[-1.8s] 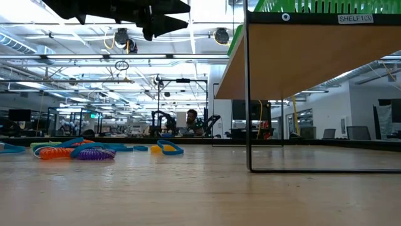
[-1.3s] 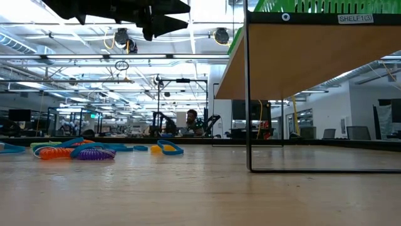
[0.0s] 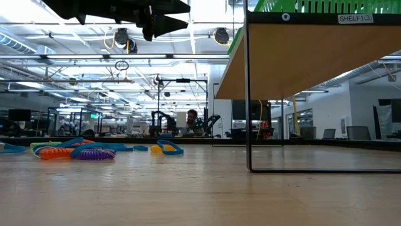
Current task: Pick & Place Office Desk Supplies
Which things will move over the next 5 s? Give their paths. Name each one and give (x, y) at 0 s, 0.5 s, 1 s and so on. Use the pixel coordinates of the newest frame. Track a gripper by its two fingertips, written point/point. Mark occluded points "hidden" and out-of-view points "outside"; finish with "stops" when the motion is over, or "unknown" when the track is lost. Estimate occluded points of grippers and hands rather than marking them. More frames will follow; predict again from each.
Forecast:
yellow and white packet: (0, 148) (0, 148) (0, 148) (0, 148) (0, 148) (0, 148) (0, 148) (0, 148) (7, 149) (8, 149) (21, 140)
blue rubber band: (9, 149) (9, 149) (9, 149) (9, 149) (9, 149) (9, 149) (9, 149) (9, 149) (28, 143) (33, 143) (38, 147)
robot's left gripper: (188, 23)/(191, 8) (188, 25)/(191, 10) (187, 26)/(190, 11) (188, 26)/(190, 11) (184, 36)/(186, 22) (101, 95)/(100, 81) outside outside outside outside (12, 156)/(7, 152)
robot's right gripper: (260, 76)/(263, 75) (265, 79)/(268, 77) (259, 71)/(263, 70) (262, 76)/(265, 74) (261, 54)/(264, 53) (266, 46)/(269, 46) stops

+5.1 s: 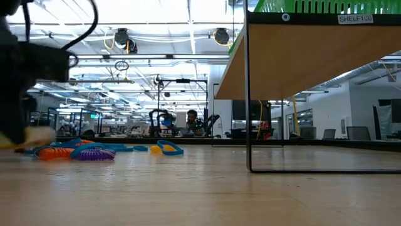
yellow and white packet: (24, 138) (128, 29) (174, 10) (194, 14) (192, 42) (195, 34) (197, 31) (197, 33) (208, 32) (233, 28) hidden
robot's left gripper: (26, 148)/(21, 142) (148, 24)/(145, 14) outside (204, 10)/(207, 7) (202, 36)/(204, 42) (203, 20)/(206, 26) (203, 21)/(206, 28) (203, 24)/(205, 30) (199, 22)/(207, 31) (182, 35)/(194, 48) (188, 42)/(200, 51)
robot's right gripper: (266, 48)/(269, 48) (261, 42)/(263, 44) (231, 36)/(231, 41) (216, 14)/(216, 26) (209, 28)/(213, 40) (207, 32)/(212, 44) (198, 35)/(204, 47) (200, 40)/(202, 44) (201, 42)/(203, 45) (241, 35)/(242, 38) (268, 48)/(269, 52)

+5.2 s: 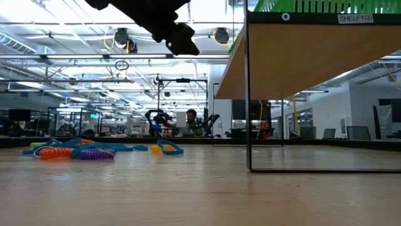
robot's left gripper: (188, 42)/(200, 52) (188, 44)/(199, 53) (188, 44)/(199, 53) (188, 44)/(199, 53) (186, 51)/(196, 54) (141, 89)/(154, 90) (63, 132)/(79, 135) (51, 148)/(66, 152) (50, 155)/(60, 158) (60, 154)/(61, 155) (88, 137)/(88, 137)
robot's right gripper: (264, 60)/(265, 64) (260, 65)/(262, 69) (262, 64)/(263, 67) (264, 68)/(265, 67) (269, 52)/(271, 53) (285, 41)/(286, 42) (280, 47)/(281, 48) (279, 49)/(280, 50) stops

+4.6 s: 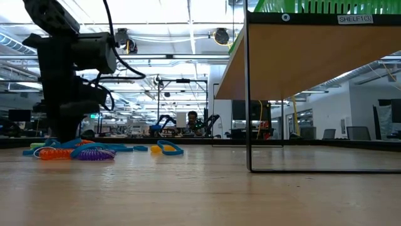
blue rubber band: hidden hidden hidden hidden hidden hidden (99, 139) (132, 95) (172, 40) (194, 32) (216, 25)
robot's left gripper: (61, 154)/(62, 154) (94, 131)/(94, 131) (119, 106)/(120, 106) (70, 141)/(80, 143) (66, 153)/(77, 155) (73, 154)/(74, 155) (102, 134)/(102, 134) (135, 95)/(135, 95) (175, 26)/(175, 26) (196, 17)/(196, 17) (213, 17)/(213, 17)
robot's right gripper: (280, 51)/(281, 51) (280, 51)/(281, 51) (280, 51)/(281, 52) (280, 50)/(281, 51) (280, 50)/(281, 51) (280, 50)/(281, 51) (280, 50)/(281, 51) (275, 41)/(276, 44) (248, 26)/(248, 31) (223, 24)/(223, 34) (216, 24)/(214, 34)

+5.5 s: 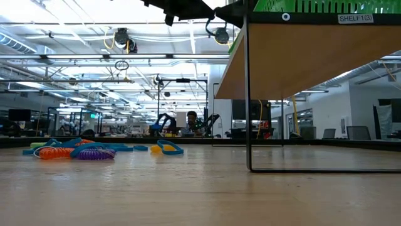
robot's left gripper: (214, 14)/(214, 13) (196, 7)/outside (191, 14)/(201, 2) (192, 12)/(201, 0) (191, 12)/(201, 0) (191, 12)/(201, 0) (191, 12)/(201, 0) (194, 6)/outside (104, 58)/(112, 48) (53, 117)/(55, 117) (50, 140)/(43, 144)
robot's right gripper: (217, 29)/(217, 29) (242, 23)/(242, 23) (269, 23)/(268, 24) (275, 22)/(268, 32) (279, 15)/(270, 28) (285, 24)/(279, 33) (286, 21)/(281, 28) (289, 29)/(284, 36) stops

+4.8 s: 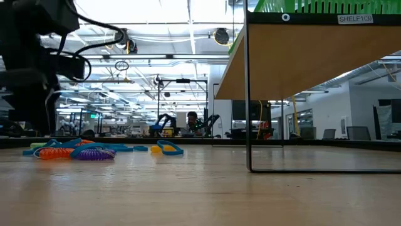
blue rubber band: (41, 147) (42, 146) (43, 146) (57, 132) (118, 65) hidden hidden hidden hidden hidden hidden
robot's left gripper: (52, 132)/(45, 136) (55, 143)/(49, 148) (53, 148)/(50, 151) (58, 141)/(58, 142) (114, 73)/(113, 73) outside outside outside outside outside outside
robot's right gripper: (290, 30)/(284, 36) (290, 32)/(284, 38) (290, 32)/(284, 38) (290, 32)/(284, 38) (288, 27)/(282, 34) (264, 26)/(261, 33) (251, 10)/(243, 23) outside/(241, 20) outside/(245, 21) (257, 8)/(242, 28) (266, 2)/(249, 26)

